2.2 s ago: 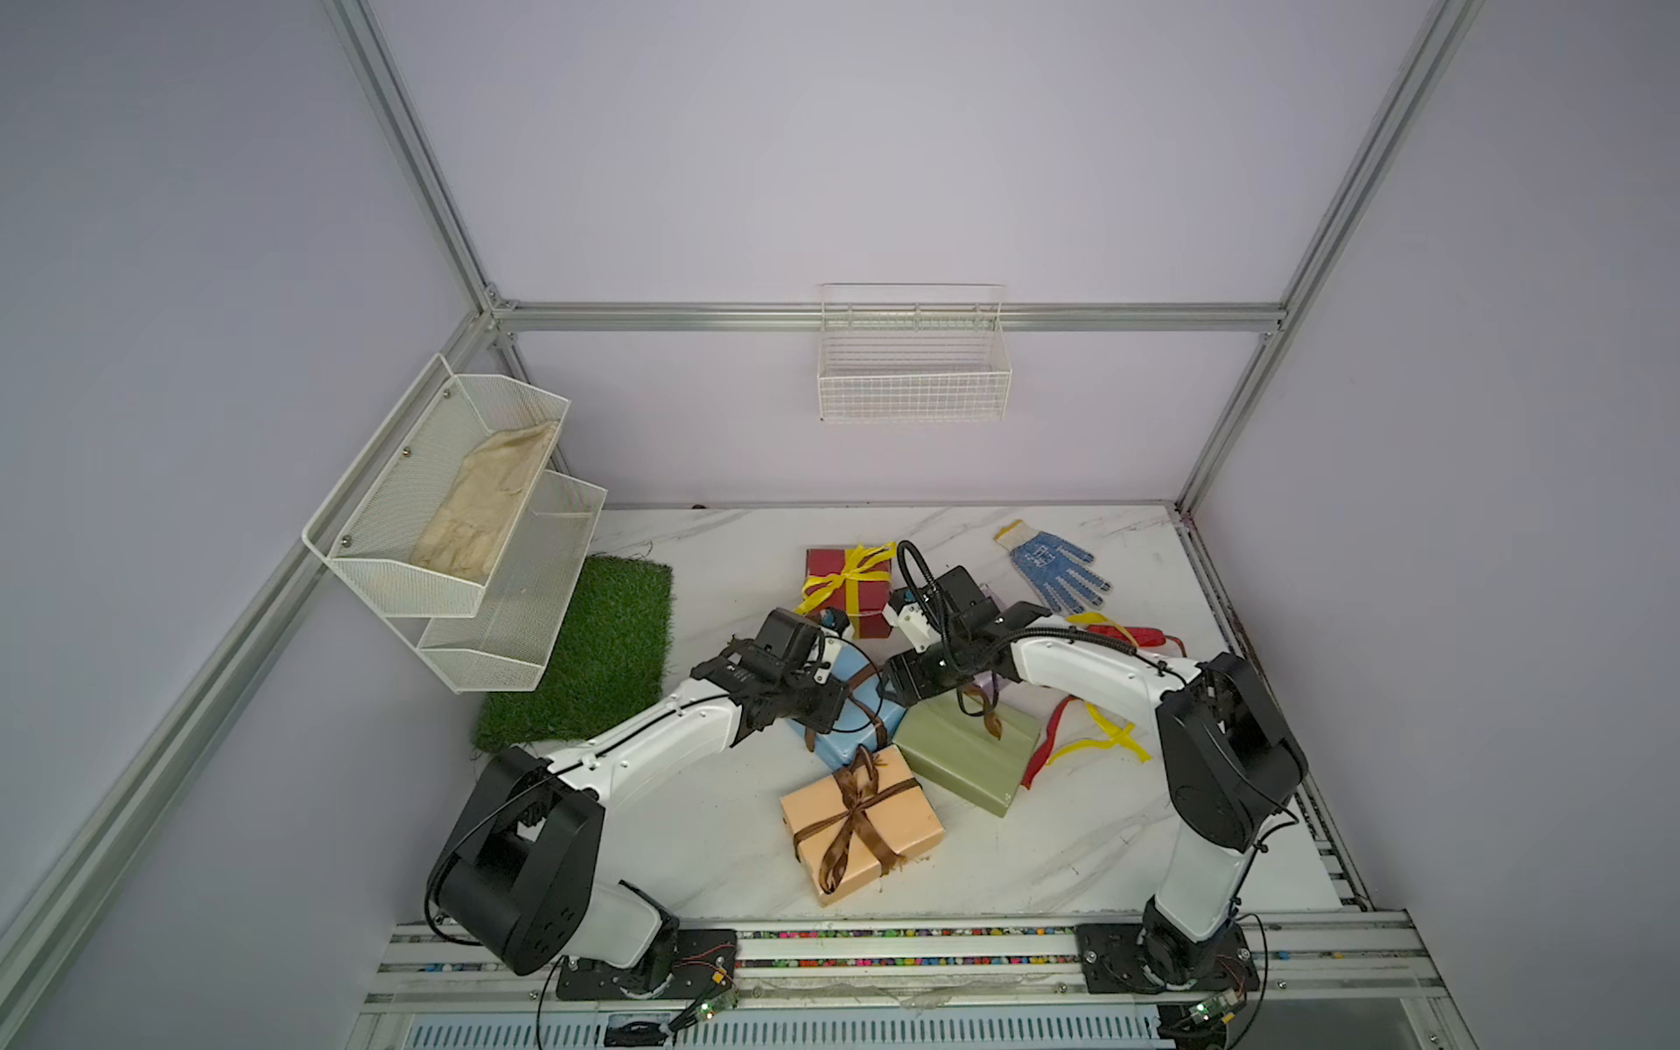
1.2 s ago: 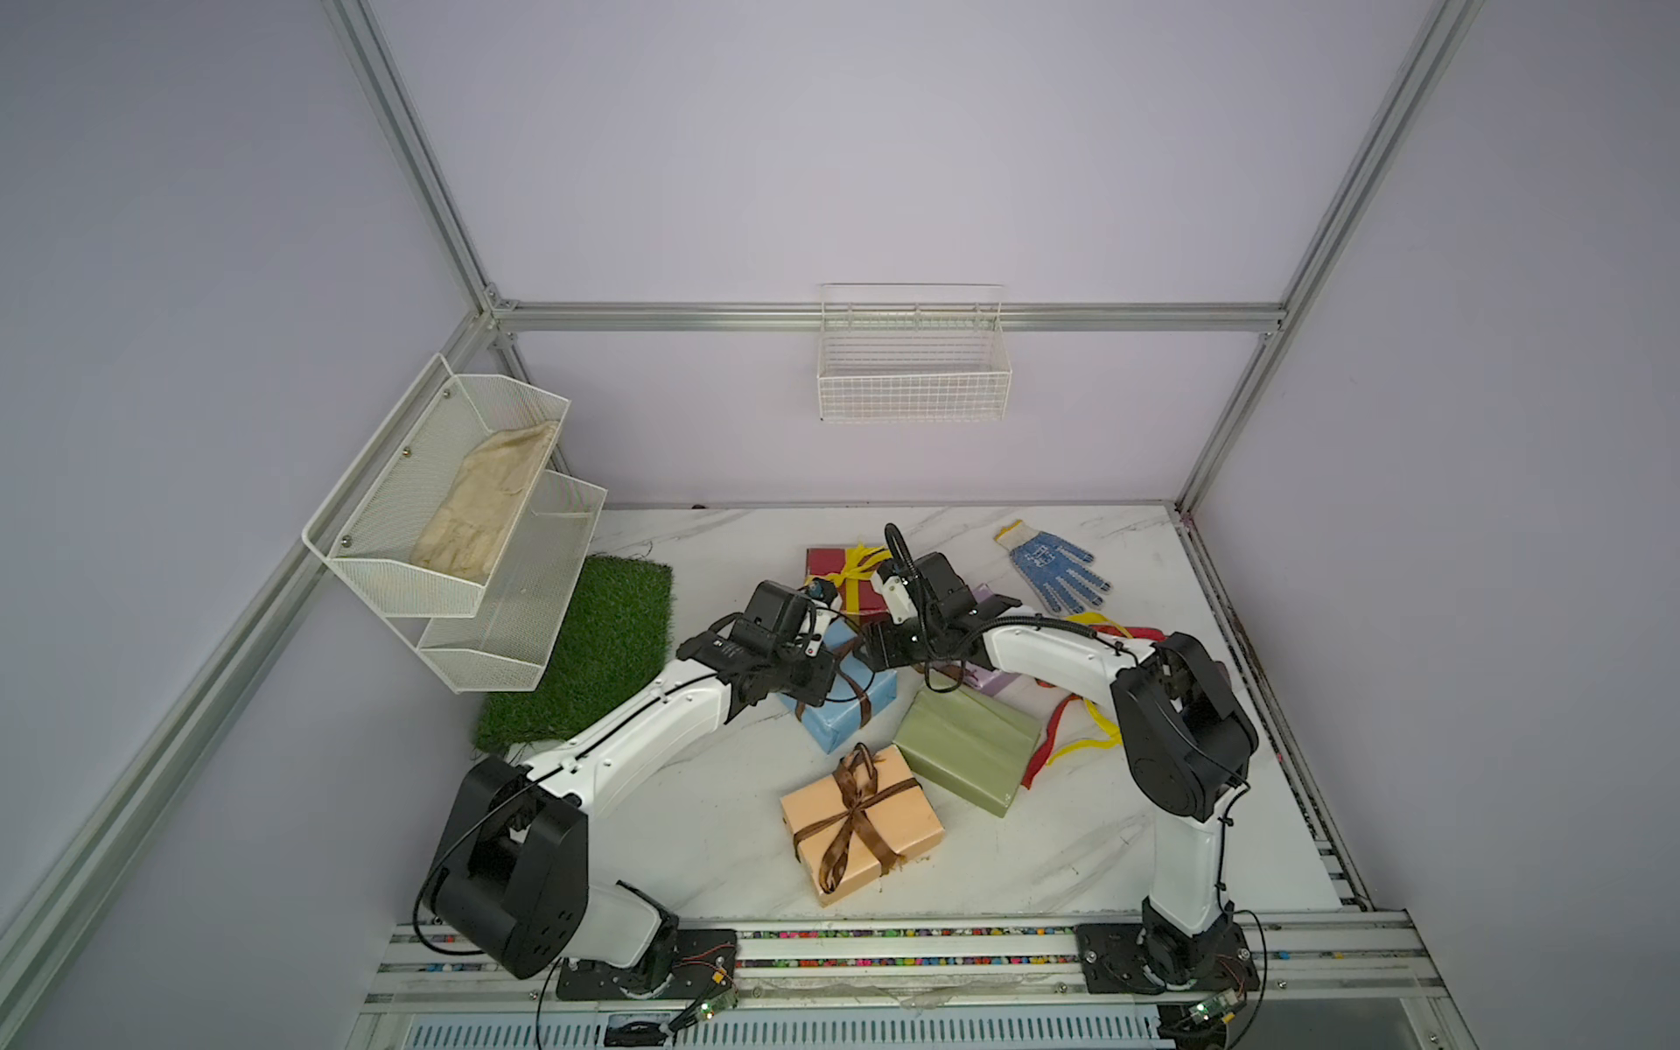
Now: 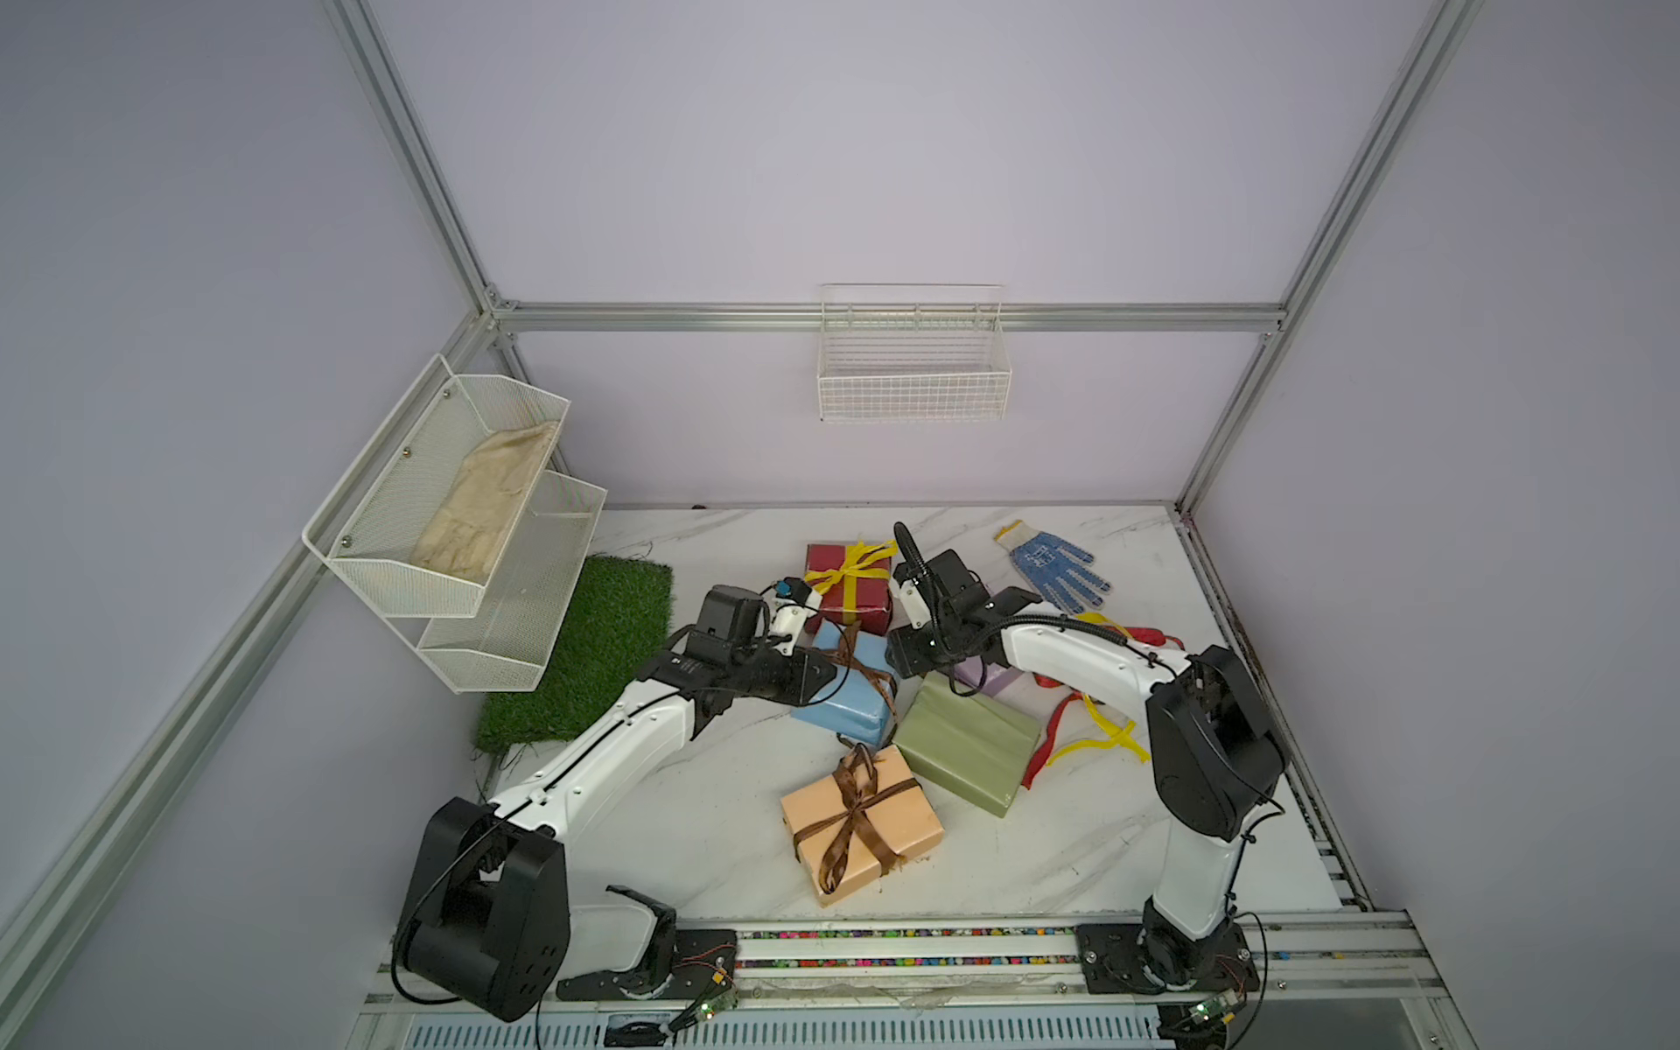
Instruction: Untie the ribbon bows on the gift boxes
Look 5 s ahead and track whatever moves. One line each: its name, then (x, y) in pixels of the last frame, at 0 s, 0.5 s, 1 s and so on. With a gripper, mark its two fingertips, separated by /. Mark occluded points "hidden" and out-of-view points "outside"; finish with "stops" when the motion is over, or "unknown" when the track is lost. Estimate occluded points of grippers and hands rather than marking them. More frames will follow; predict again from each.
brown ribbon: (853, 667) (853, 667) (853, 661) (860, 665) (875, 677) (883, 684) stops
robot's left gripper: (833, 673)/(838, 674) (823, 683)/(827, 684) (822, 677)/(825, 677) (819, 670)/(822, 670) (817, 668)/(820, 668) (814, 665)/(817, 665) (811, 660)/(816, 660) (792, 659)/(817, 661) (790, 669)/(822, 672) (797, 670)/(824, 673) (805, 670)/(825, 673)
robot's right gripper: (887, 658)/(915, 648) (875, 669)/(890, 662) (849, 675)/(859, 670) (871, 662)/(871, 661) (928, 688)/(929, 687) (900, 726)/(901, 725) (886, 706)/(906, 686) (854, 680)/(875, 653) (845, 662)/(857, 645) stops

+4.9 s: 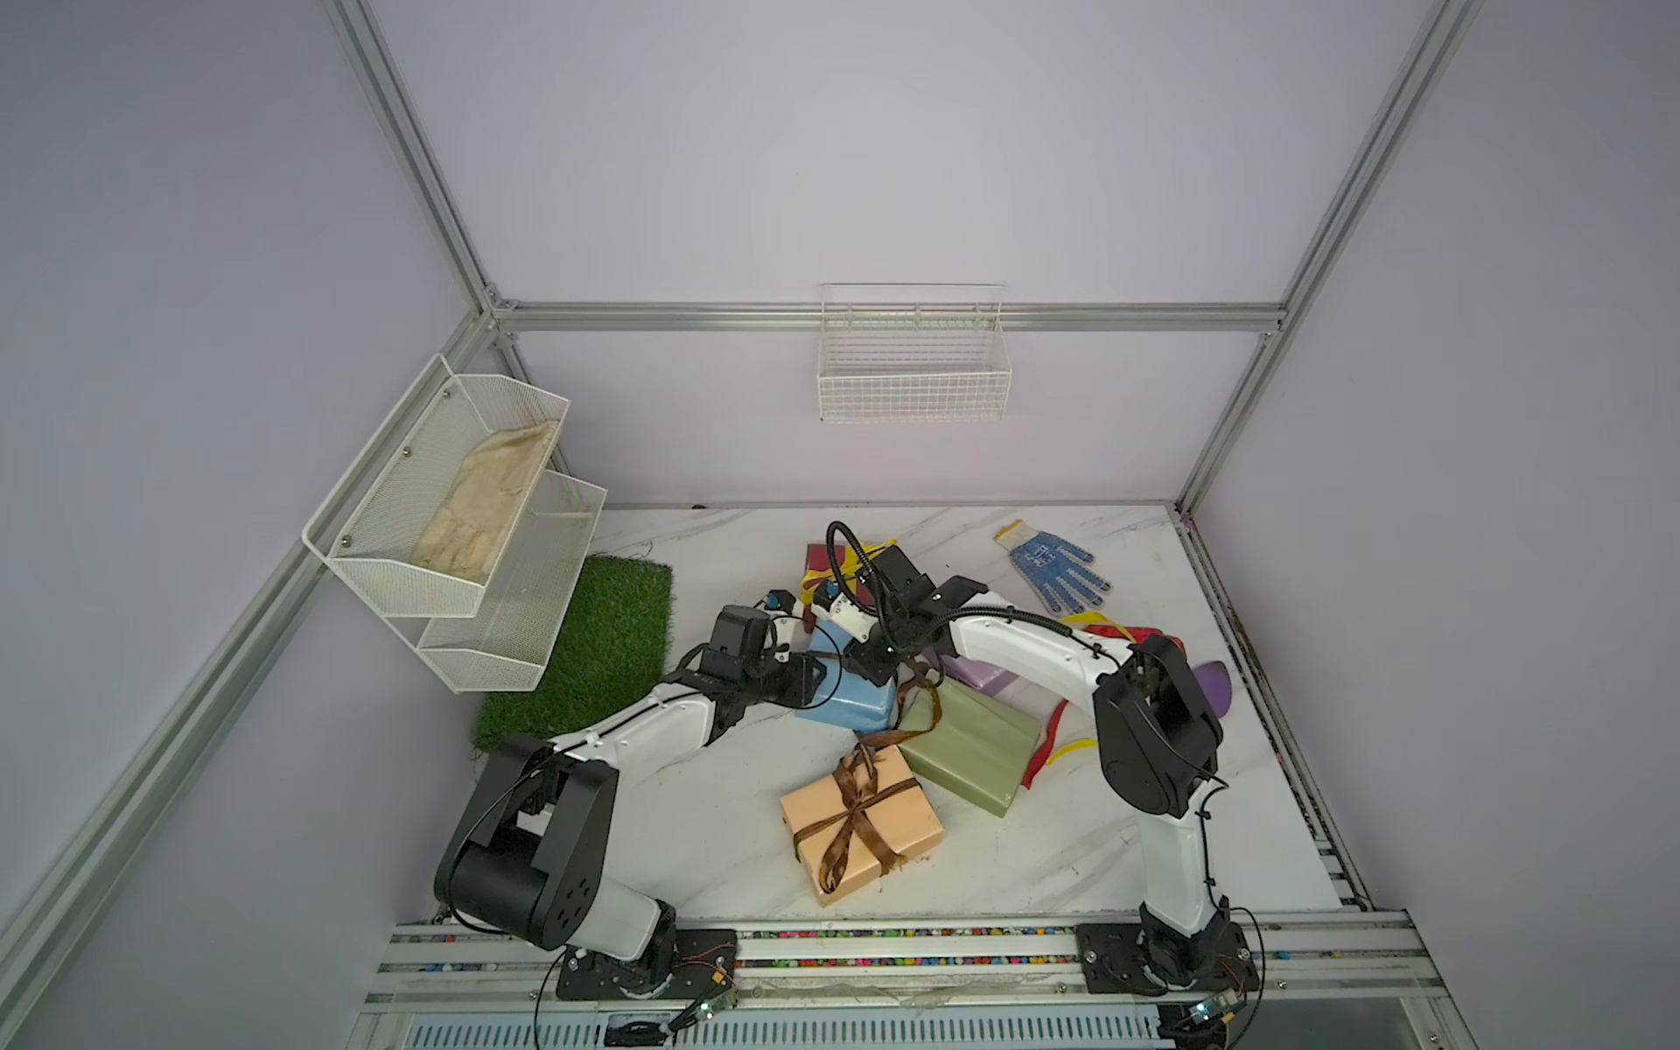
brown ribbon: (890, 682) (890, 682) (890, 675) (877, 646) (875, 561) (900, 504) (953, 438) (1071, 402) (1165, 441) (1121, 504) (1095, 556)
robot's right gripper: (844, 670)/(853, 657) (845, 658)/(846, 657) (844, 637)/(844, 636) (841, 587)/(841, 586) (880, 445)/(880, 444) (938, 316)/(939, 315) (1050, 198)/(1051, 197) (1244, 98)/(1246, 97) (1317, 86)/(1319, 86) (1221, 198)/(1223, 198) (1220, 315)/(1221, 315)

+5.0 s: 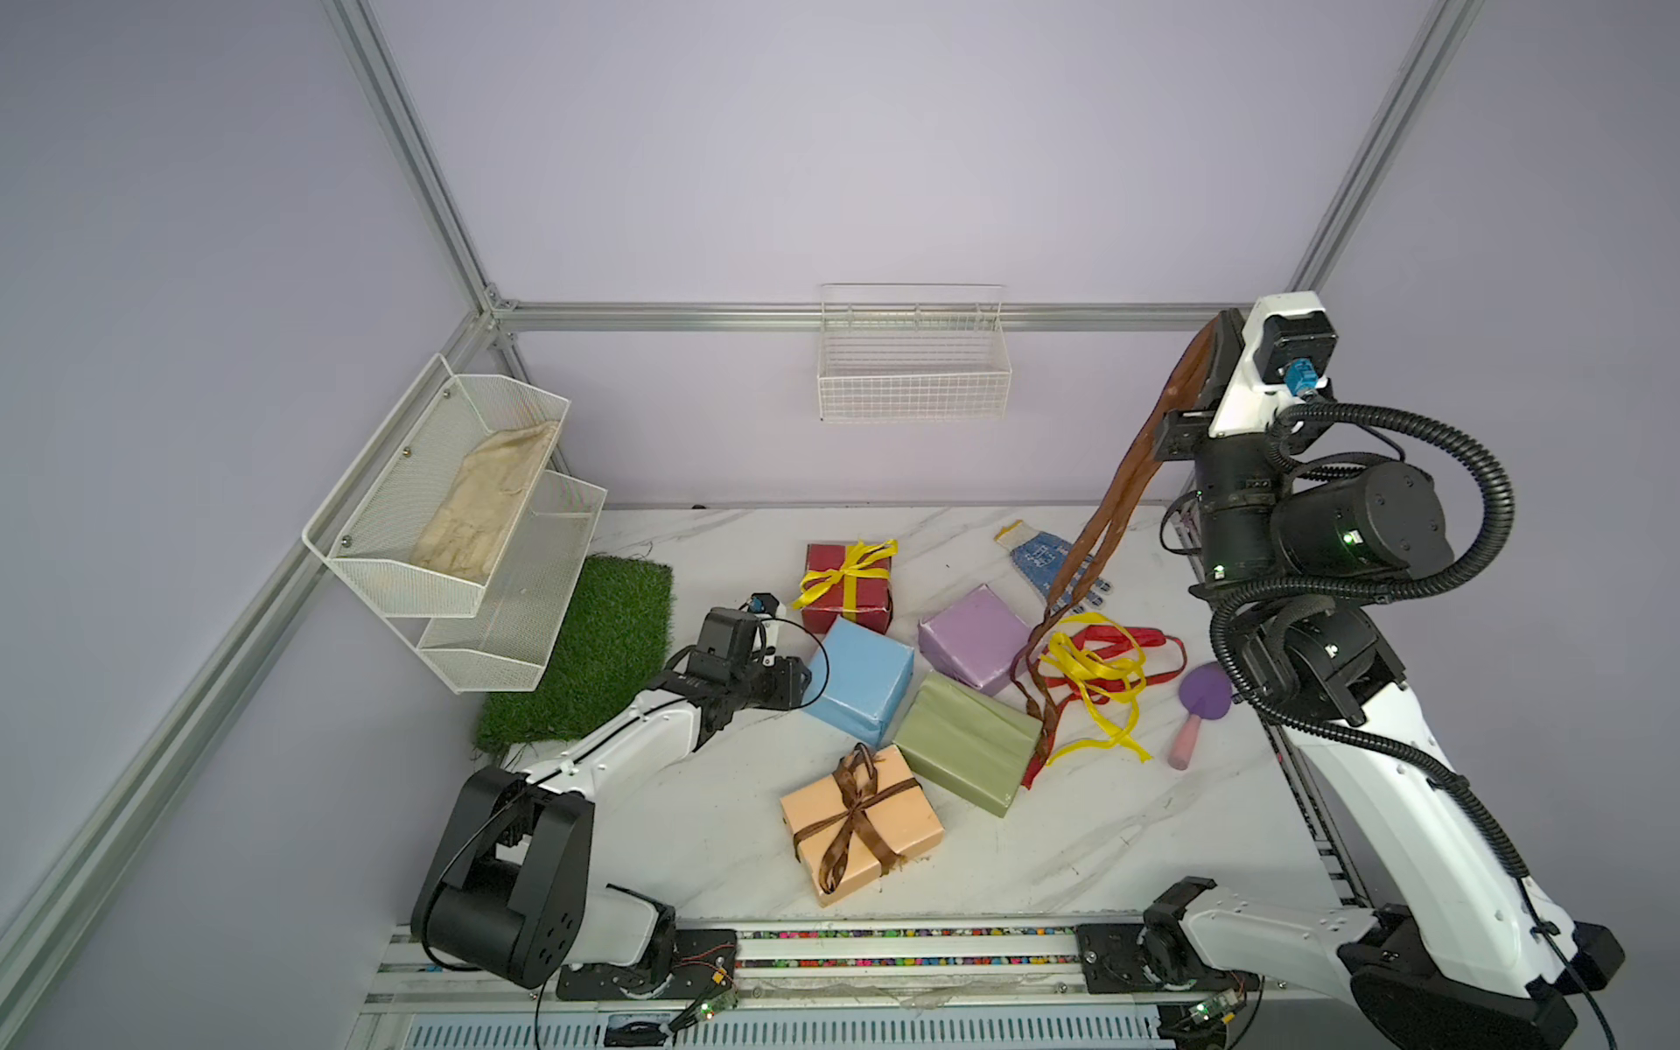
brown ribbon: (1095, 556) (1098, 615) (1097, 648) stops
robot's left gripper: (782, 675)/(810, 677) (778, 677)/(807, 679) (772, 674)/(805, 676) (770, 684)/(805, 686) (770, 695)/(807, 696) (777, 692)/(814, 693) (775, 700)/(815, 701) (807, 729)/(846, 735) (817, 730)/(855, 737) (823, 727)/(858, 733) (813, 746)/(848, 749)
robot's right gripper: (1220, 315)/(1221, 315) (1249, 346)/(1250, 346) (1234, 426)/(1235, 426) (1115, 560)/(1115, 560) (1086, 595)/(1098, 597) (1052, 596)/(1089, 602) (918, 694)/(953, 682) (905, 816)/(938, 796) (920, 852)/(954, 831) (923, 853)/(947, 835) (888, 812)/(912, 799)

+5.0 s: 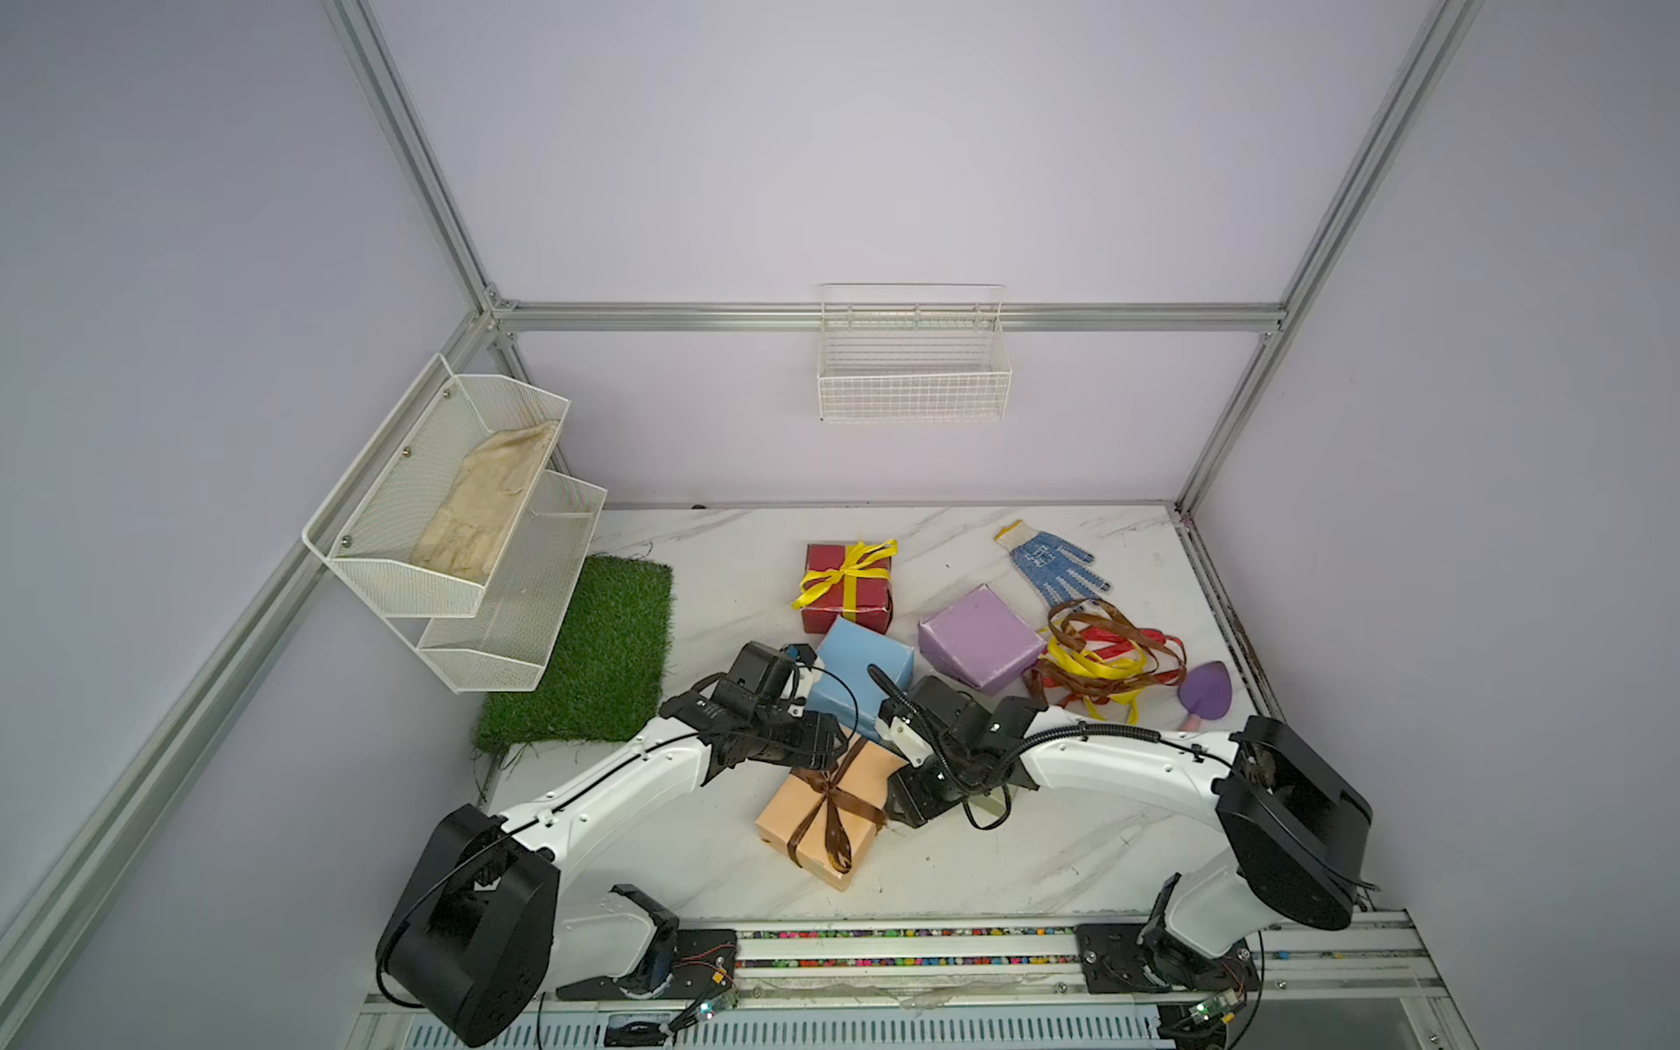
peach gift box: (832, 811) (822, 787) (820, 765) stops
brown ribbon: (832, 801) (825, 780) (828, 763) stops
robot's left gripper: (813, 746)/(848, 749) (787, 737)/(823, 737) (773, 734)/(811, 732) stops
robot's right gripper: (888, 812)/(912, 799) (873, 774)/(895, 766) (859, 722)/(879, 715) (859, 712)/(872, 698) (859, 735)/(877, 708) (874, 713)/(888, 689) (845, 729)/(857, 709) (847, 754)/(859, 730) (838, 761)/(850, 734) (845, 756)/(852, 740) (844, 748)/(845, 747)

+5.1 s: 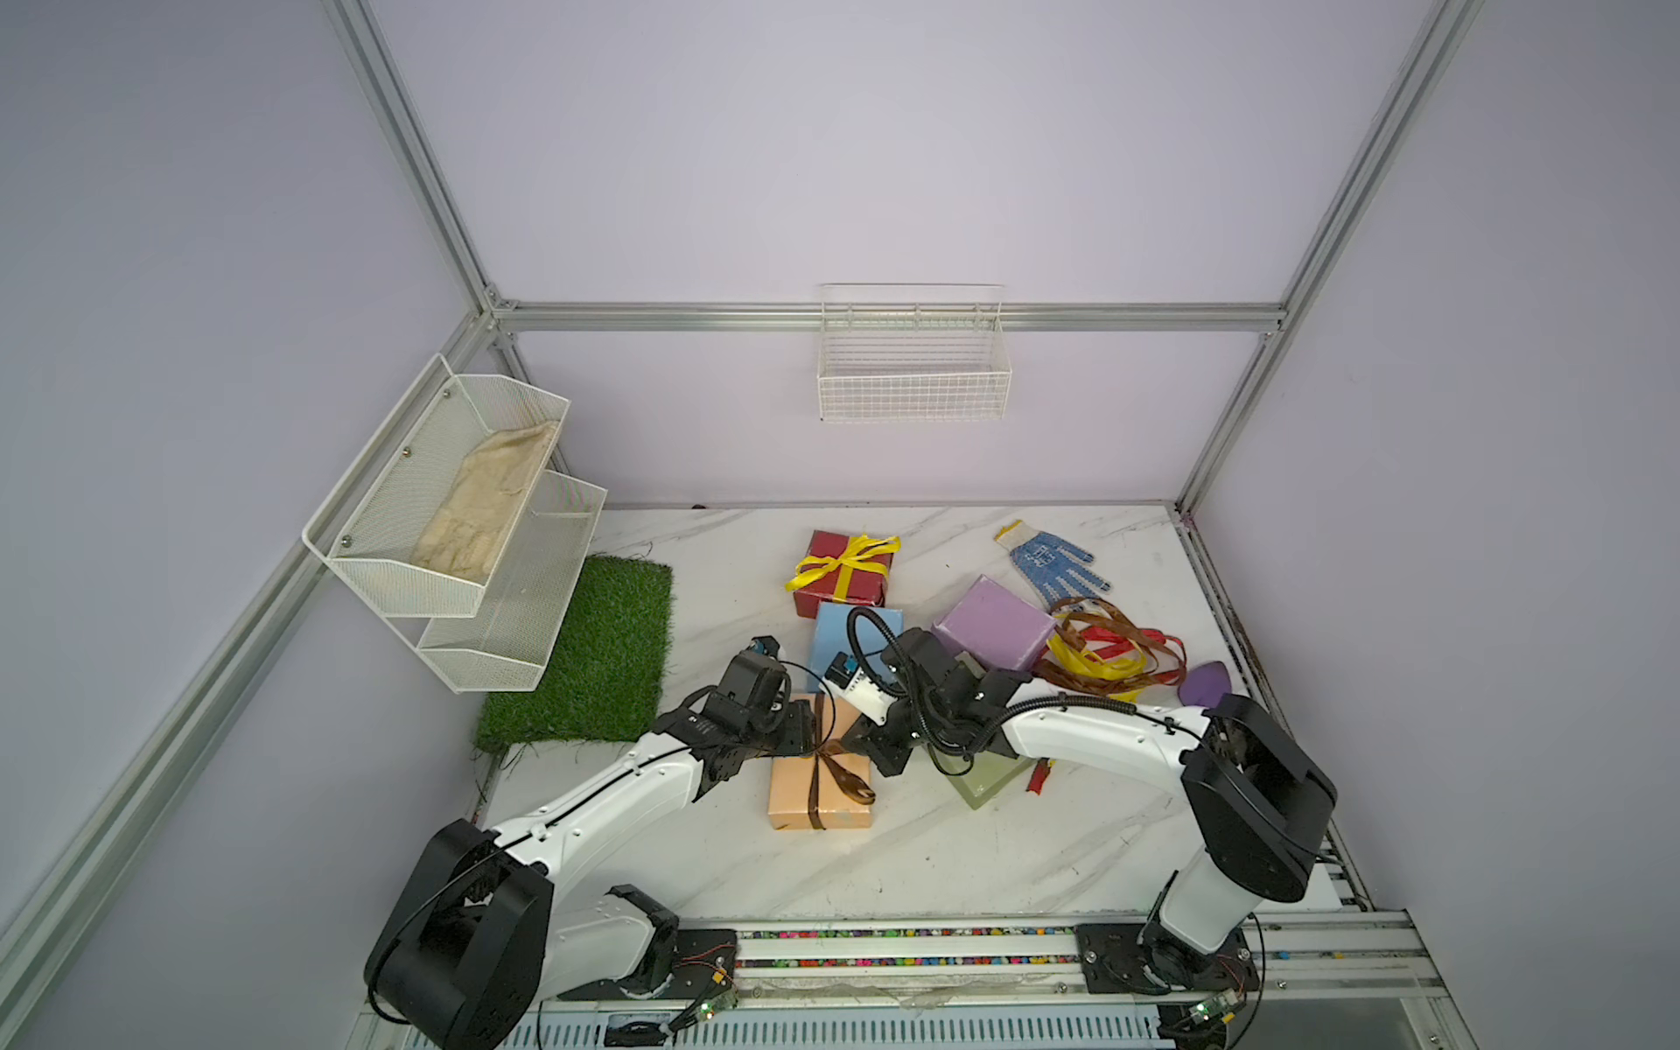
brown ribbon: (830, 759) (831, 757) (835, 753) (840, 753) (840, 753) (840, 753) (840, 748) (843, 740) (852, 721) (858, 711) (861, 705)
robot's left gripper: (777, 724)/(814, 723) (771, 717)/(809, 717) (769, 727)/(799, 728) (821, 753)/(821, 753) (808, 737)/(808, 738) (845, 765)/(845, 765) (828, 766)/(829, 766) stops
robot's right gripper: (843, 746)/(843, 745) (837, 732)/(838, 732) (846, 720)/(847, 720) (848, 717)/(848, 717) (847, 718)/(847, 718) (847, 717)/(848, 717) (850, 694)/(851, 694) (868, 646)/(868, 646) (923, 580)/(923, 580) (954, 567)/(955, 567) (972, 558)/(972, 558)

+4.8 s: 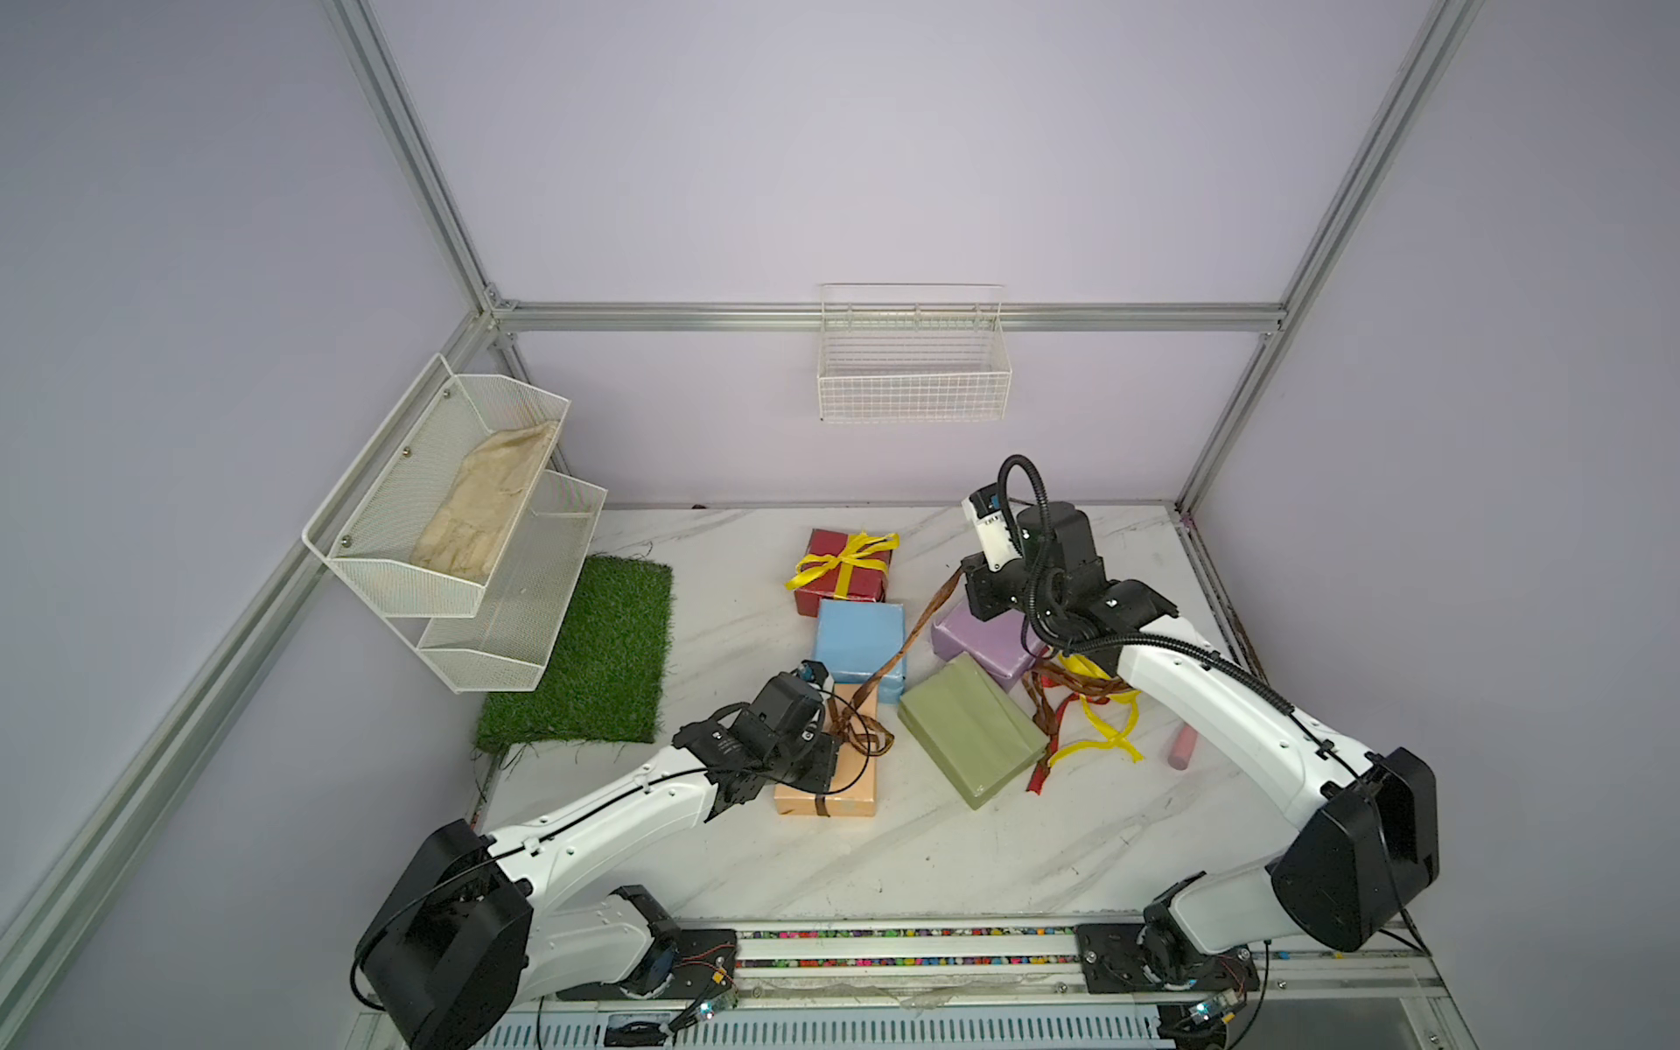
brown ribbon: (861, 706) (861, 703) (856, 717) (856, 717) (854, 719) (843, 721) stops
robot's left gripper: (826, 756)/(827, 756) (827, 755)/(827, 755) (808, 731)/(829, 736) (823, 744)/(844, 748) (835, 734)/(836, 734) (813, 689)/(813, 689) (770, 622)/(770, 623) (754, 631)/(791, 636) (785, 705)/(813, 710) (807, 709)/(828, 711) (817, 712)/(818, 712)
robot's right gripper: (965, 563)/(965, 563) (976, 563)/(977, 563) (957, 623)/(986, 611) (946, 626)/(981, 611) (927, 660)/(959, 645) (874, 699)/(898, 682) (877, 694)/(904, 676) (871, 700)/(885, 689) (833, 714)/(841, 707) stops

